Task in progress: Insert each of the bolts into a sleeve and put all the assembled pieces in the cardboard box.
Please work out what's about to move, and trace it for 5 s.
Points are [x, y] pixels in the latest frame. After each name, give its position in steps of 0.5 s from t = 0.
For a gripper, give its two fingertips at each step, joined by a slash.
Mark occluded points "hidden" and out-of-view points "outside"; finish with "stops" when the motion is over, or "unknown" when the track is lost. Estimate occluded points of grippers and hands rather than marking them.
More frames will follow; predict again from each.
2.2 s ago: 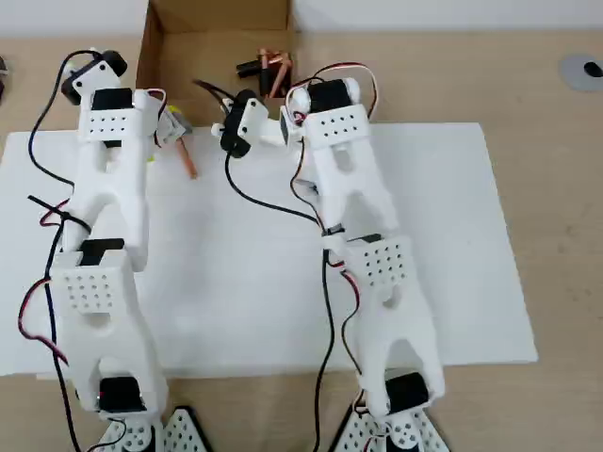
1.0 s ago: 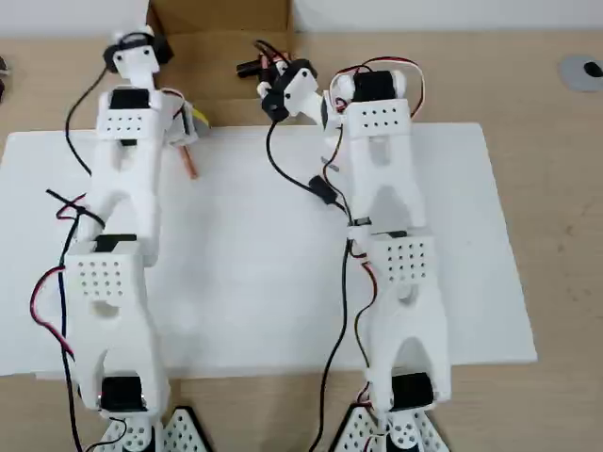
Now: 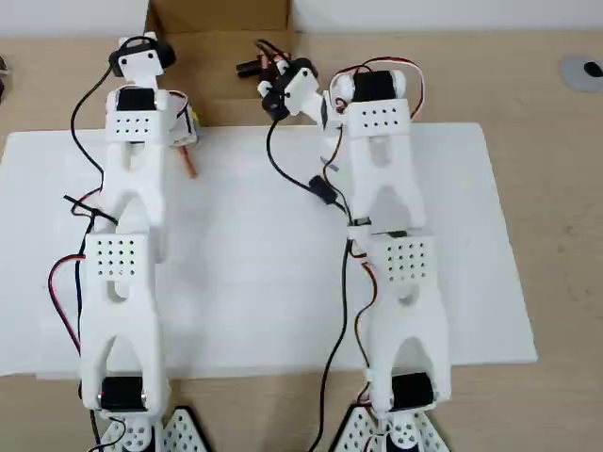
copper bolt: [185, 155] [174, 160] [160, 149] [160, 144] [174, 148] [178, 153] [177, 166] [183, 211] [183, 221] stops
left gripper: [168, 145]/[197, 132] [165, 145]/[178, 140] [150, 137]/[161, 131] [148, 132]/[160, 125] [163, 134]/[175, 129] [168, 137]/[180, 133] [169, 149]/[181, 147] [175, 194]/[188, 192] [175, 203]/[188, 202] stops
right gripper: [337, 170]/[362, 149] [337, 170]/[362, 149] [336, 167]/[362, 147] [333, 177]/[359, 156] [327, 196]/[353, 174] [325, 205]/[351, 183] [325, 207]/[350, 184] [323, 211]/[347, 188] [326, 209]/[350, 188] [325, 212]/[348, 192] [318, 218]/[339, 199]

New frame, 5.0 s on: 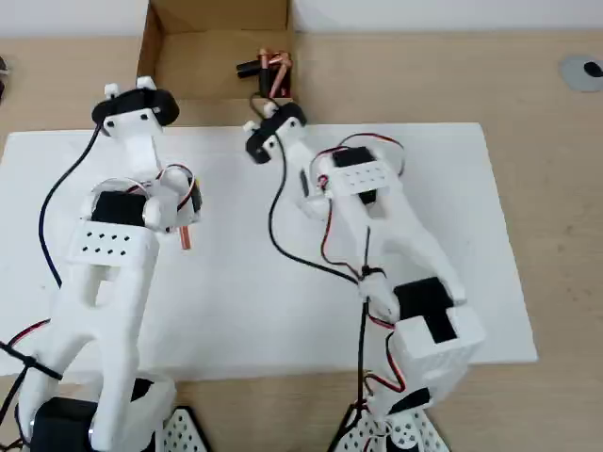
copper bolt: [183, 224] [183, 225] [183, 225] [182, 224] [181, 225] [180, 226] [179, 226] [180, 226] [178, 231] [155, 202] [151, 195]
white paper sheet: [201, 254] [200, 256] [199, 263] [199, 257] [198, 268] [198, 279] stops
left gripper: [175, 206]/[188, 204] [175, 207]/[188, 205] [175, 207]/[188, 205] [174, 206]/[187, 204] [173, 208]/[186, 206] [172, 209]/[185, 208] [171, 210]/[184, 208] [171, 210]/[184, 207] [165, 218]/[178, 211] [147, 199]/[162, 197] [143, 194]/[159, 193]
right gripper: [318, 218]/[339, 199] [319, 220]/[337, 202] [319, 219]/[334, 206] [322, 191]/[337, 178] [318, 212]/[332, 198] [313, 232]/[327, 219] [312, 234]/[326, 221] [313, 223]/[328, 211] [330, 203]/[346, 191] [352, 208]/[371, 200] [345, 201]/[368, 193]

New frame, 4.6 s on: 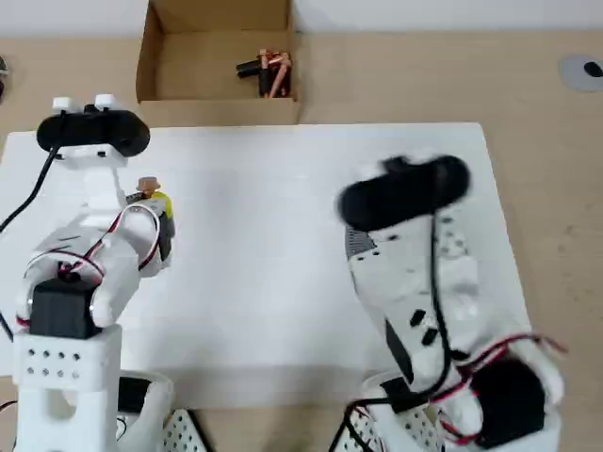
copper bolt: [151, 196] [157, 195] [175, 188] [157, 172] [171, 197] [183, 201] [195, 205] [205, 212] [217, 229] [226, 247] [246, 237]
black sleeve: hidden [336, 199] [254, 227] [243, 233] [227, 247] [227, 247] [228, 248] [229, 249] [232, 250] [233, 254] [249, 241]
left gripper: [143, 195]/[159, 194] [149, 193]/[165, 192] [165, 186]/[181, 183] [140, 167]/[159, 162] [148, 185]/[170, 180] [159, 188]/[180, 183] [170, 191]/[191, 186] [181, 198]/[202, 194] [198, 222]/[218, 220] [215, 264]/[234, 269] [173, 268]/[196, 276]
right gripper: [356, 209]/[376, 202] [325, 208]/[348, 198] [246, 236]/[264, 219] [235, 243]/[255, 224] [220, 257]/[237, 236] [220, 258]/[238, 237] [220, 259]/[238, 237] [220, 259]/[239, 237] [222, 260]/[239, 237] [220, 262]/[240, 238] [236, 247]/[258, 222]

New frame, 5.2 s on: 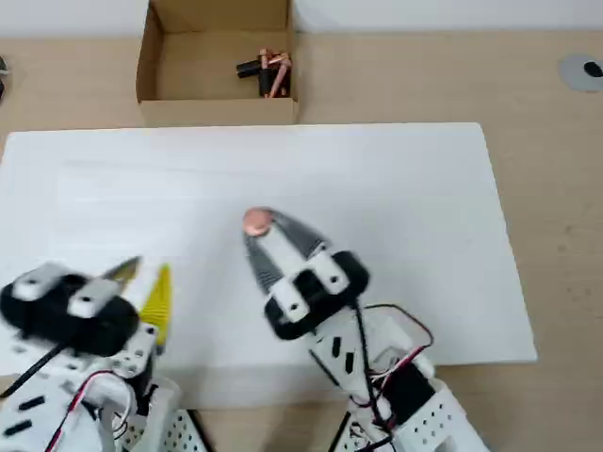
copper bolt: [258, 226] [256, 124] hidden hidden hidden hidden hidden [254, 85] stops
black sleeve: [260, 230] hidden hidden hidden hidden hidden hidden [243, 91] stops
left gripper: [140, 257]/[167, 264] [107, 237]/[130, 233] [97, 232]/[118, 225] [98, 227]/[120, 218] [101, 213]/[121, 203] [133, 207]/[147, 197] [145, 207]/[157, 198] [140, 204]/[151, 196] [108, 197]/[117, 194] [112, 227]/[120, 224] [119, 236]/[126, 234]
right gripper: [247, 235]/[269, 211] [247, 141]/[269, 126] [245, 78]/[265, 69] [246, 52]/[263, 45] [245, 62]/[261, 55] [247, 76]/[262, 70] [246, 75]/[267, 67] [248, 61]/[275, 50] [272, 22]/[302, 10] [323, 51]/[347, 37] [342, 126]/[360, 116]

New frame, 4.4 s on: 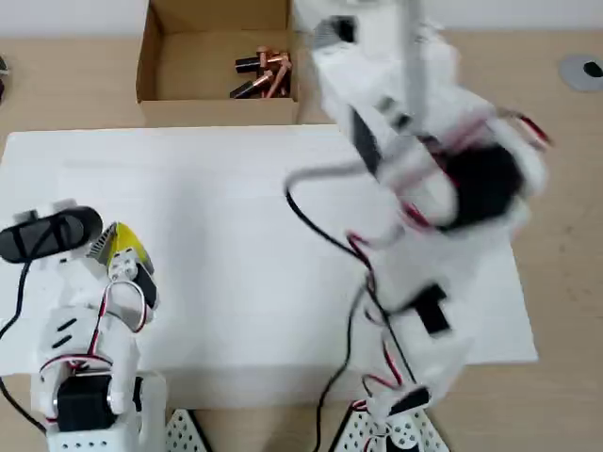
left gripper: [111, 225]/[119, 222] [117, 234]/[125, 232] [123, 243]/[131, 241] [124, 269]/[132, 265] [118, 300]/[127, 293] [116, 304]/[125, 297] stops
right gripper: [319, 36]/[344, 21] [338, 111]/[358, 100] [357, 186]/[371, 180] [370, 245]/[380, 242] [371, 266]/[381, 264] stops

